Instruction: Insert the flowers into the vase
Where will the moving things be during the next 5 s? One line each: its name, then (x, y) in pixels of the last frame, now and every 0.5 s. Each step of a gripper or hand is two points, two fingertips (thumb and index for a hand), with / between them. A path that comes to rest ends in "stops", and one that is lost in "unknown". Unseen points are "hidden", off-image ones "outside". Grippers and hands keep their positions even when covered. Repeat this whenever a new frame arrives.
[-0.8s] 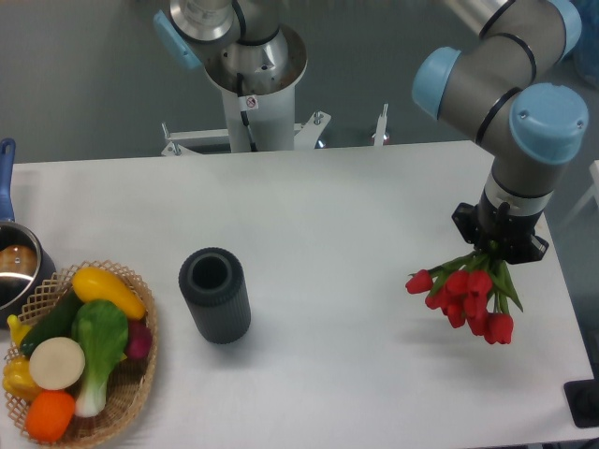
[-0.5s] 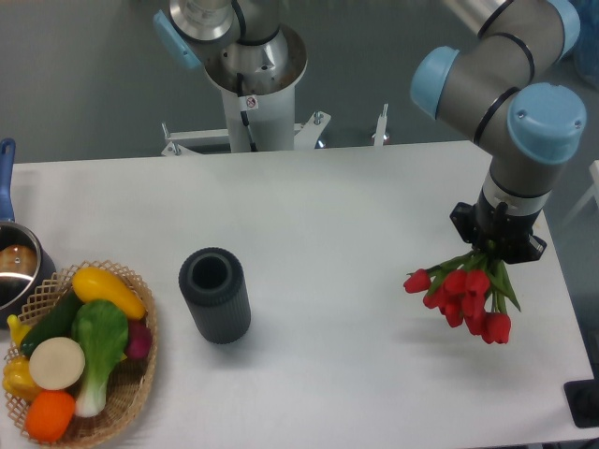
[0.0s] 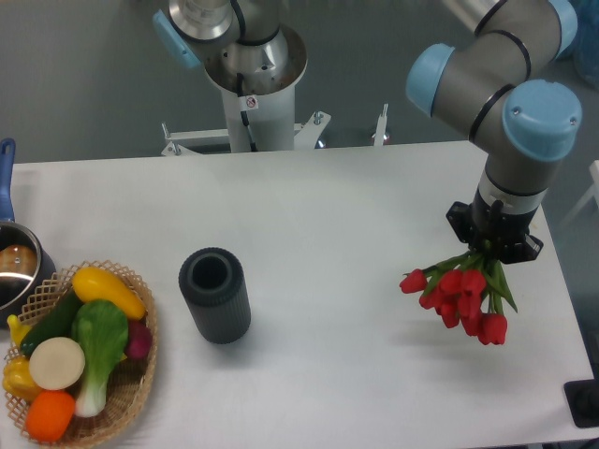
red tulip bouquet: (461, 293) (426, 318) (390, 344) (341, 323) (289, 289) (244, 257) (224, 230) (209, 220) (203, 230) (197, 240) (194, 250)
gripper: (479, 261)/(479, 261) (463, 275)/(463, 275) (411, 314)/(411, 314) (353, 330)/(353, 330) (304, 299)/(304, 299) (261, 247)/(258, 244) (236, 223)/(234, 220) (226, 226)/(224, 223) (216, 234)/(214, 231) (210, 247)/(208, 244) (209, 253)/(207, 250)

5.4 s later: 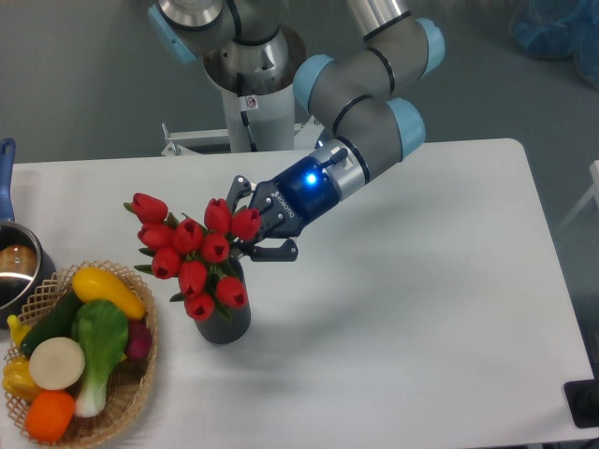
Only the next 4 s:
red tulip bouquet: (197, 256) (199, 265) (195, 273) (196, 278) (200, 276) (205, 283) (227, 314) (240, 339) (244, 352)
dark ribbed cylindrical vase: (215, 296) (215, 296) (216, 298) (218, 301) (219, 302) (223, 308) (241, 337) (252, 357) (256, 366)
human hand: outside outside outside outside outside (186, 383)/(242, 355) (215, 374)/(272, 351) (229, 390)/(293, 372) (233, 407)/(303, 391)
gripper: (211, 260)/(208, 256) (218, 272)/(208, 259) (235, 284)/(202, 238) (259, 281)/(219, 231) (303, 269)/(257, 224) (394, 239)/(339, 208) (468, 223)/(410, 204) (512, 209)/(454, 193) (522, 202)/(468, 182)

